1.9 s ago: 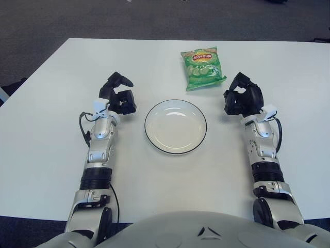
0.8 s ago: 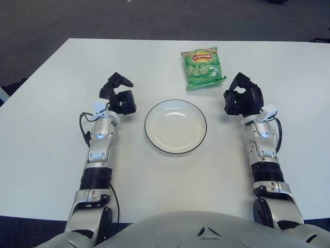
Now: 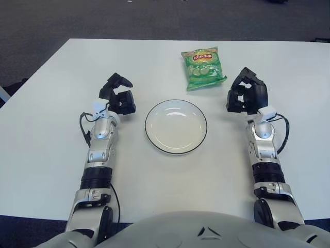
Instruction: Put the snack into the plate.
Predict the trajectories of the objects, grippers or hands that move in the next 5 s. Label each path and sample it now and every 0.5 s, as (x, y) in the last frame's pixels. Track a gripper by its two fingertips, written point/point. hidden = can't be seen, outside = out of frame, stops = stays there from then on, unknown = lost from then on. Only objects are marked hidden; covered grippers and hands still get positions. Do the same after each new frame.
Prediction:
right gripper: (230, 91)/(232, 88) (234, 87)/(236, 84) (242, 66)/(244, 62) (250, 43)/(253, 38) (241, 42)/(246, 34) (229, 46)/(235, 34) (221, 50)/(228, 38) (210, 56)/(217, 44) (203, 61)/(208, 45) (199, 67)/(203, 51) (202, 78)/(205, 63)

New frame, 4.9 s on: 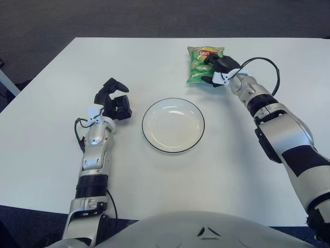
green bag of chips: (206, 65) (206, 65) (213, 68) (219, 72) (221, 75) (222, 75) (222, 76) stops
right gripper: (202, 78)/(205, 63) (203, 78)/(205, 63) (215, 82)/(212, 66) (227, 87)/(219, 70) (235, 91)/(225, 71) (238, 88)/(229, 66) (235, 78)/(230, 54) (226, 79)/(223, 58) (217, 81)/(215, 63) (213, 81)/(210, 65) (212, 81)/(211, 66)

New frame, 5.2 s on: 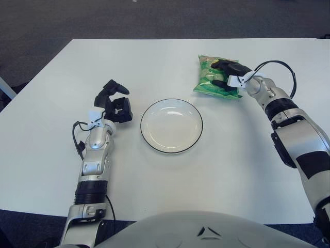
green bag of chips: (219, 77) (222, 76) (224, 75) (226, 74) (227, 72) (222, 63) (210, 54) (200, 54) (188, 58) (180, 75) (173, 94)
white plate with dark rim: (172, 126) (172, 126) (172, 126) (172, 126) (172, 126) (173, 126) (173, 126) (174, 125) (175, 125) (177, 125) (179, 125)
right gripper: (212, 82)/(211, 66) (217, 81)/(216, 65) (221, 80)/(221, 63) (226, 80)/(226, 61) (227, 76)/(228, 58) (225, 68)/(225, 48) (214, 60)/(213, 37) (207, 62)/(203, 37) (198, 65)/(189, 40) (195, 82)/(181, 57) (195, 98)/(174, 75)

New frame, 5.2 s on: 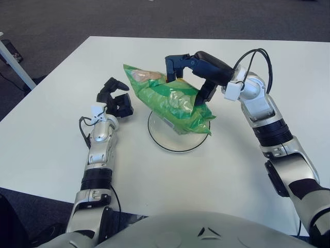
green bag of chips: (171, 101) (179, 121) (185, 129) (185, 127) (182, 121) (181, 116) stops
white plate with dark rim: (179, 125) (179, 125) (179, 125) (179, 125) (179, 124) (179, 120) (180, 117) stops
right gripper: (196, 105)/(171, 83) (204, 120)/(175, 102) (206, 127)/(177, 111) (202, 127)/(178, 109) (198, 122)/(178, 103) (198, 117)/(178, 96) (200, 114)/(177, 91) (203, 113)/(177, 88) (207, 114)/(177, 87) (208, 111)/(179, 83) (217, 96)/(188, 67)

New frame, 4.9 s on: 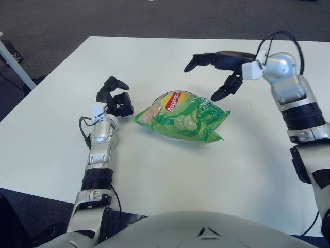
right gripper: (212, 100)/(185, 71) (229, 88)/(199, 56) (235, 82)/(208, 51) (235, 73)/(216, 44) (234, 74)/(217, 46) (233, 86)/(211, 57) (230, 100)/(204, 68) (224, 108)/(194, 75) (218, 125)/(181, 90) (216, 131)/(178, 96) (214, 131)/(181, 100)

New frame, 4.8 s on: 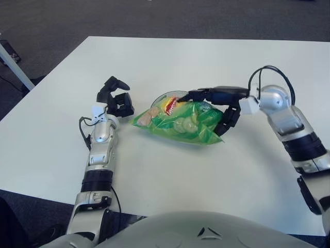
green bag of chips: (181, 118) (184, 113) (187, 107) (189, 97) (188, 82) (185, 80) (182, 86) (183, 93) (186, 103) (186, 110) (184, 111)
right gripper: (214, 134)/(177, 101) (214, 124)/(190, 99) (219, 118)/(192, 91) (221, 109)/(194, 79) (221, 97)/(195, 63) (218, 95)/(193, 61) (214, 99)/(189, 69) (215, 101)/(189, 78) (217, 106)/(189, 89) (217, 115)/(190, 96) (216, 120)/(187, 98)

